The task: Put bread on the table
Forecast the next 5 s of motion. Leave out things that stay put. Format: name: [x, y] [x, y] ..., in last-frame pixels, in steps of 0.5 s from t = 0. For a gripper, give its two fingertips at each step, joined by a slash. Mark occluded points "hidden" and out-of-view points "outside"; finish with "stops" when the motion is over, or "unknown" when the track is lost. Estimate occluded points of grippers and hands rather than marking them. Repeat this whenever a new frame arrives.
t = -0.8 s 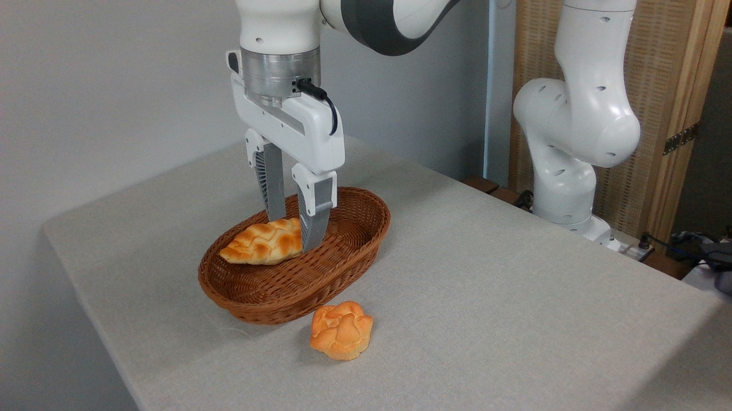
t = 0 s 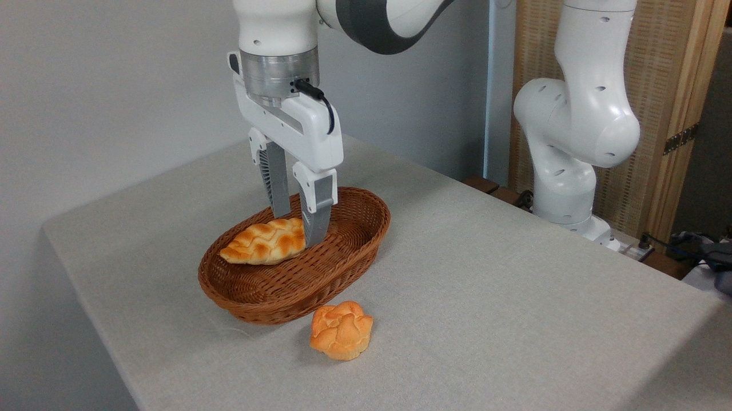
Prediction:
long braided bread: [270, 242] [270, 242] [270, 242] [270, 241] [270, 241] [270, 241] [270, 235] [270, 229] [271, 220] [286, 238] [324, 279]
robot gripper: [313, 245]/[282, 216] [295, 250]/[287, 221] [292, 251]/[297, 221] [293, 255]/[301, 223] [293, 255]/[300, 227] [293, 255]/[299, 232] [292, 244]/[298, 227] [292, 234]/[297, 221] [292, 222]/[297, 212] [313, 235]/[315, 226] [356, 271]/[352, 262]

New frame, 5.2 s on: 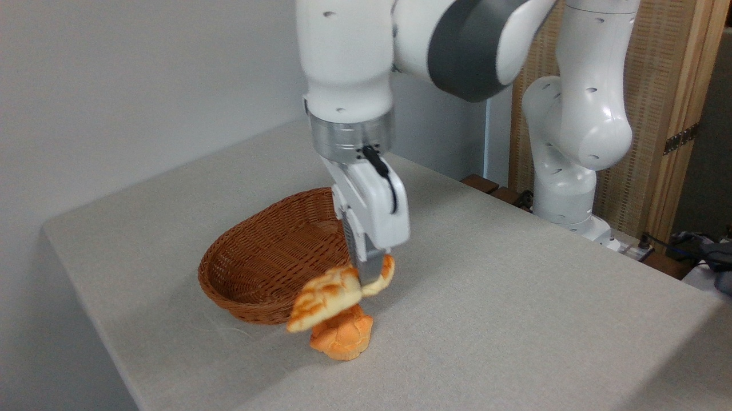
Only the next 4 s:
long braided bread: [337, 292] [380, 365] stops
robot gripper: [372, 282]/[365, 274] [390, 297]/[379, 284] [382, 299]/[361, 267] [341, 261]/[314, 231] [303, 226]/[272, 197] [301, 211]/[270, 184] [304, 213]/[271, 186] [310, 218]/[274, 191] [315, 219]/[277, 193]

